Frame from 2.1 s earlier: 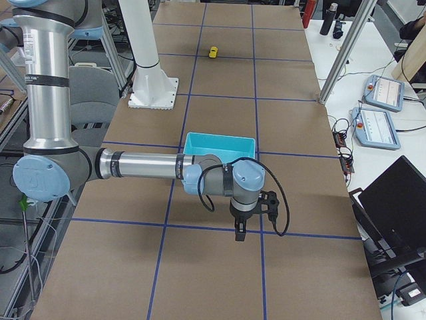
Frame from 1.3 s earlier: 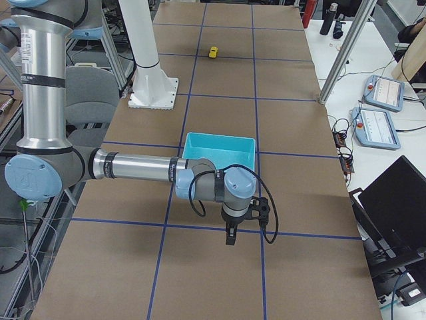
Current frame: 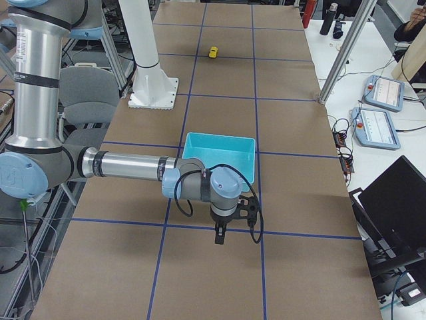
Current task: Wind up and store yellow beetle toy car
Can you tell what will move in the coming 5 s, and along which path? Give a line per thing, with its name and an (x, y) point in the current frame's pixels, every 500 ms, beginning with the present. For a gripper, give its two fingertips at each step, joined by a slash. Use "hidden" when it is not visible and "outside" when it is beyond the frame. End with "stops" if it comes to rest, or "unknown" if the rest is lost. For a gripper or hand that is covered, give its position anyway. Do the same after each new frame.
robot's left gripper: outside outside (235, 11)/(224, 15) (223, 27)/(210, 30) (212, 33)/(199, 35) (211, 36)/(198, 35) (215, 38)/(202, 37) (219, 42)/(206, 41) (219, 48)/(207, 47) stops

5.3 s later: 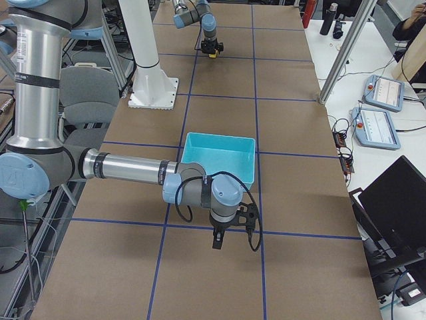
yellow beetle toy car: (213, 52) (213, 52) (213, 52) (216, 49) (219, 47) (222, 45) (227, 47) (233, 49) (236, 52) (237, 54) (237, 55)
robot's left gripper: (219, 51)/(207, 49) (219, 51)/(207, 50) (217, 52)/(206, 51) (216, 53)/(207, 52) (215, 53)/(209, 52) (225, 45)/(218, 45) (232, 46)/(225, 46) (237, 49)/(230, 49) (240, 53)/(233, 53) stops

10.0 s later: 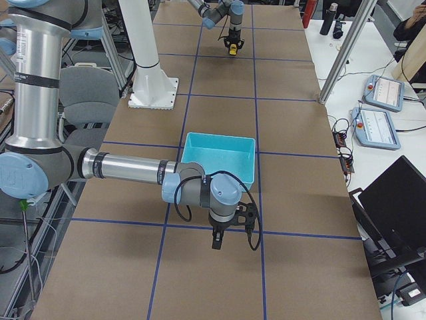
yellow beetle toy car: (233, 49) (233, 48) (233, 47) (232, 54) (228, 69) (225, 84) (221, 99) (217, 114) (213, 129) (212, 135) (212, 135)
robot's left gripper: (236, 50)/(229, 49) (236, 49)/(229, 48) (236, 48)/(229, 47) (236, 47)/(230, 46) (239, 45)/(228, 44) (240, 45)/(228, 44) (241, 44)/(229, 43) (243, 41)/(231, 40) (251, 26)/(240, 30) (256, 3)/(250, 10) outside
robot's right gripper: (219, 219)/(217, 244) (219, 220)/(216, 244) (219, 220)/(216, 244) (219, 220)/(216, 244) (219, 220)/(216, 244) (219, 219)/(216, 243) (220, 219)/(217, 243) (220, 218)/(217, 243) (226, 207)/(225, 231) (234, 154)/(242, 173) (221, 122)/(236, 133)

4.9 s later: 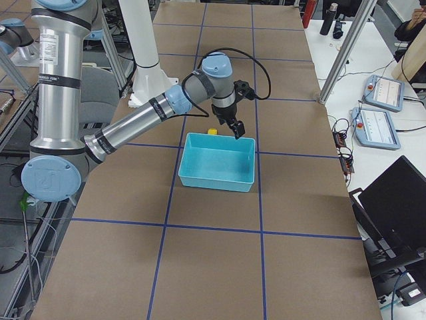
robot's right gripper: (224, 126)/(238, 139) (214, 119)/(232, 125) (205, 119)/(222, 121) (204, 125)/(221, 127) (204, 130)/(220, 131) (203, 133)/(220, 134) (203, 135)/(219, 136) (207, 134)/(215, 134) (218, 114)/(226, 115) (213, 115)/(222, 116) (209, 142)/(218, 142)

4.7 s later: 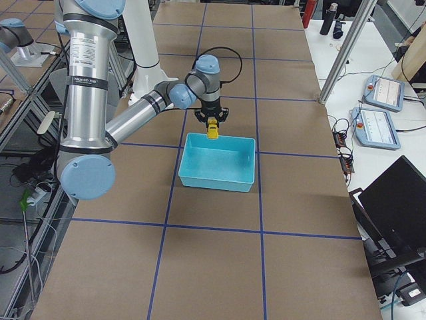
yellow beetle toy car: (212, 129) (214, 140) (216, 152) (218, 163) (218, 165) (218, 165) (218, 165) hidden hidden hidden hidden
robot's right gripper: (208, 128)/(218, 128) (210, 152)/(220, 152) (211, 166)/(220, 166) (214, 162)/(222, 163) (210, 160)/(223, 161) (210, 150)/(228, 152) (230, 141)/(246, 153) (238, 173)/(243, 194) (237, 189)/(236, 212) (237, 192)/(236, 215) (237, 192)/(236, 215)

